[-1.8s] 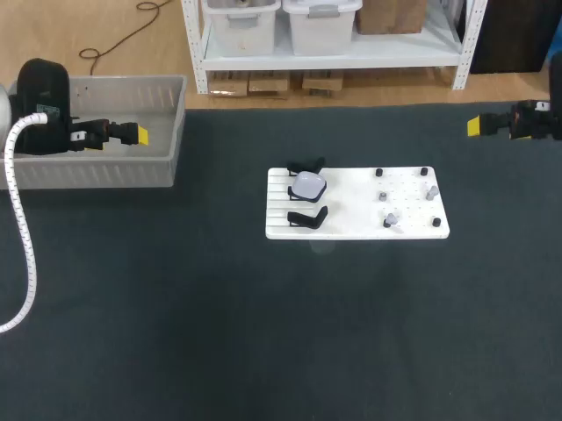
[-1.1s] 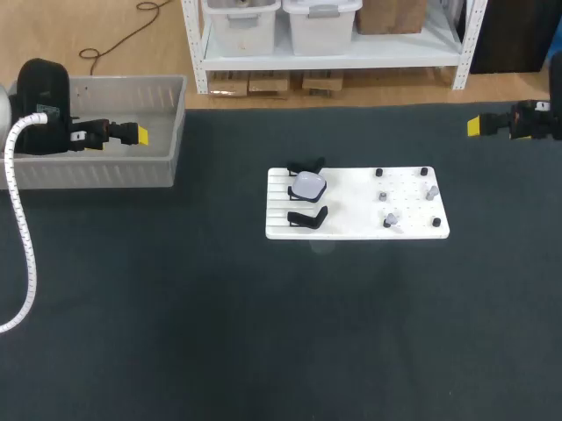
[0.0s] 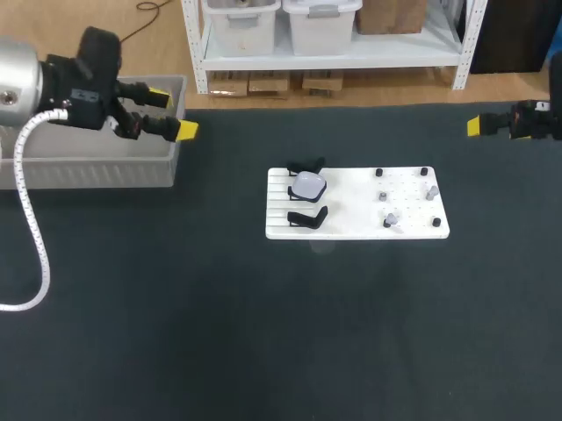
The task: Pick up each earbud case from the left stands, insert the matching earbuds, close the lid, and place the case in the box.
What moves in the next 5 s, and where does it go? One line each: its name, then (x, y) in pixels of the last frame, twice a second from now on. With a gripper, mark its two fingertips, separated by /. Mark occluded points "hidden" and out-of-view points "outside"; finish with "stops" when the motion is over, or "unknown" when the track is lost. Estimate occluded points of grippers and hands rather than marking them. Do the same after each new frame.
lavender earbud case: (308, 185) (308, 185) (308, 185) (308, 185) (308, 185) (308, 185) (308, 185) (309, 185) (309, 185) (307, 180) (299, 153)
robot's left gripper: (170, 103)/(193, 130) (211, 130)/(214, 169) (250, 148)/(248, 183) (273, 165)/(267, 195) (285, 179)/(281, 199) (298, 184)/(296, 199) (300, 181)/(299, 196) (303, 179)/(303, 193) (304, 182)/(304, 196) (306, 185)/(306, 194) (299, 156)/(300, 165)

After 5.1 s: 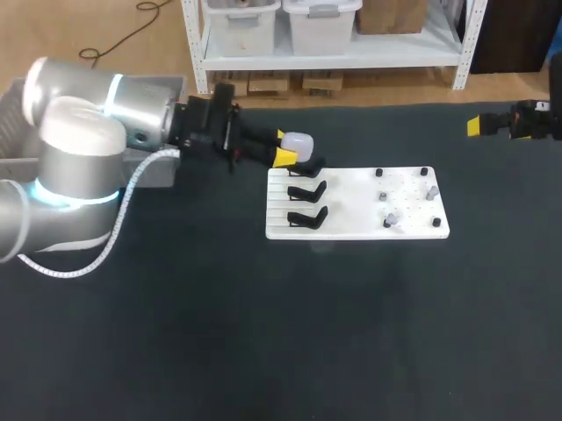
lavender earbud case: (297, 147) (278, 141) (272, 140) (279, 143) (284, 147) (285, 151) stops
robot's left gripper: (296, 148)/(296, 157) (279, 141)/(277, 150) (272, 140)/(271, 148) (277, 143)/(276, 152) (285, 147)/(284, 157) (286, 152)/(285, 162) stops
robot's right gripper: (471, 131)/(511, 134) (471, 131)/(511, 134) (471, 131)/(511, 134) (465, 130)/(504, 131) (430, 138)/(467, 131) (385, 158)/(424, 148) (342, 170)/(379, 156) (303, 169)/(341, 153) (288, 164)/(326, 150) (288, 161)/(327, 148) (293, 156)/(332, 144)

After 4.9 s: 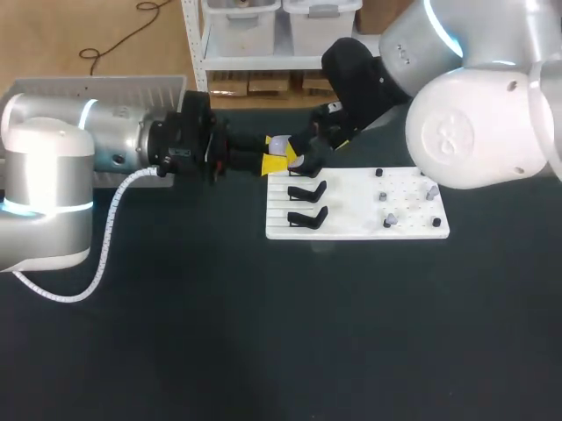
robot's right gripper: (291, 157)/(331, 146) (293, 138)/(334, 127) (323, 126)/(366, 113) (391, 165)/(440, 140) (413, 191)/(461, 165) (419, 197)/(461, 179) (427, 196)/(449, 188) (429, 196)/(446, 190) (427, 198)/(445, 192) stops

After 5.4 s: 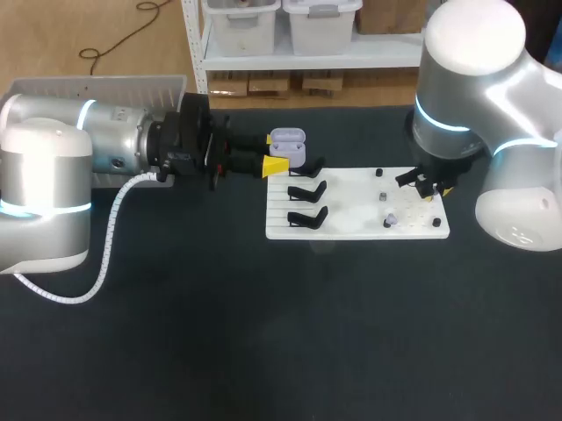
lavender earbud case: (287, 149) (287, 149) (287, 149) (287, 149) (288, 149) (288, 149) (291, 151) (295, 154) (301, 157) (307, 160) (307, 160)
lavender earbud: (434, 191) (431, 185) (415, 170) (385, 155) (371, 150) (356, 146) (349, 141) (344, 137) (336, 135) (326, 136) (331, 135)
robot's left gripper: (289, 151)/(288, 162) (289, 151)/(288, 162) (289, 151)/(288, 162) (289, 151)/(288, 162) (289, 151)/(288, 162) (289, 151)/(288, 162) (297, 157)/(295, 168) (298, 157)/(296, 168) (304, 159)/(302, 171) (309, 163)/(307, 174) (309, 163)/(307, 174)
robot's right gripper: (430, 197)/(440, 193) (427, 189)/(436, 185) (409, 175)/(419, 172) (380, 158)/(391, 156) (375, 158)/(387, 156) (352, 147)/(364, 146) (347, 141)/(359, 142) (343, 138)/(355, 139) (331, 140)/(343, 140) (322, 138)/(334, 140) (327, 137)/(339, 138)

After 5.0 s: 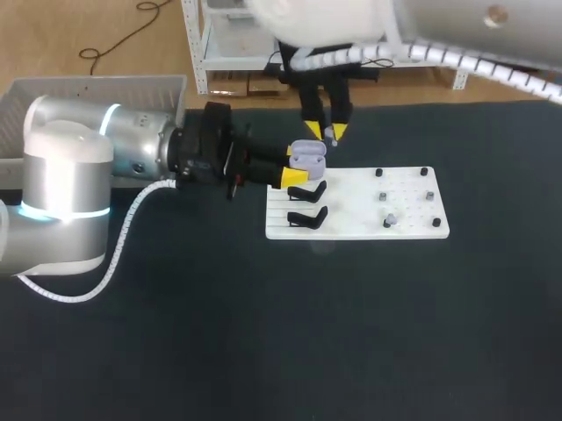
lavender earbud: (331, 135) (320, 138) (313, 142) (313, 148) (314, 153) (315, 158) stops
robot's right gripper: (327, 137)/(339, 138) (313, 141)/(323, 142) (309, 146)/(319, 148) (310, 149)/(320, 151) (312, 154)/(322, 156) (303, 153)/(324, 157) (301, 149)/(363, 161) (350, 178)/(415, 193) (366, 197)/(428, 214) (370, 209)/(424, 220) (384, 209)/(426, 221)

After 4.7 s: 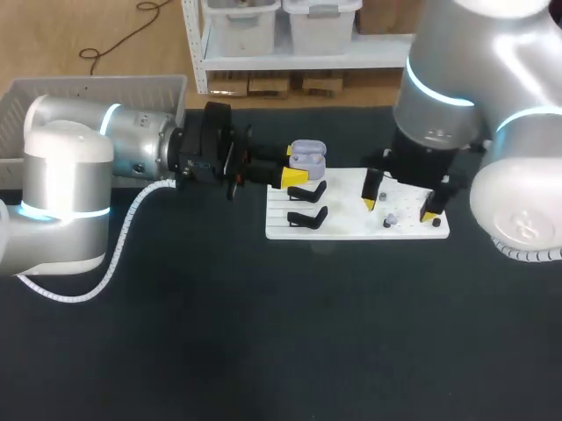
lavender earbud: (391, 219) (391, 219) (391, 219) (391, 219) (391, 219) (391, 219) (391, 217) (396, 202) (397, 159) (373, 126) (340, 122)
robot's right gripper: (375, 208)/(422, 218) (389, 211)/(421, 221) (380, 215)/(407, 223) (383, 218)/(406, 226) (386, 218)/(405, 225) (386, 220)/(402, 226) (387, 221)/(396, 225) (391, 207)/(400, 210) (396, 163)/(406, 167) (358, 119)/(370, 121) (316, 124)/(328, 125)

